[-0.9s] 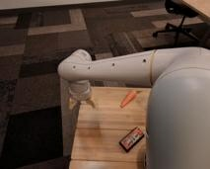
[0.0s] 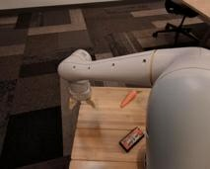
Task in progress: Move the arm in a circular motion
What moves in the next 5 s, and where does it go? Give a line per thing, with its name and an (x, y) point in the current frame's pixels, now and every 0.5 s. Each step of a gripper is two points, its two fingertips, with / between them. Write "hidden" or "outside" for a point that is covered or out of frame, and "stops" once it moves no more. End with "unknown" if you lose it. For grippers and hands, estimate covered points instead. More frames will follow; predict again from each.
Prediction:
robot's right gripper: (74, 111)/(94, 109) (73, 111)/(94, 109) (73, 111)/(94, 109) (74, 111)/(94, 109) (73, 111)/(94, 109) (74, 111)/(94, 109) (74, 111)/(94, 109) (74, 107)/(94, 105) (83, 96)/(102, 94) (105, 89)/(122, 87) (127, 97)/(146, 99)

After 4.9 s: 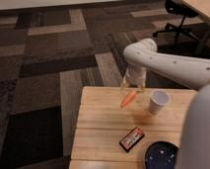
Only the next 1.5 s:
robot's right gripper: (124, 94)/(143, 95) (121, 118)/(143, 120) (76, 128)/(97, 122) (71, 108)/(89, 98)

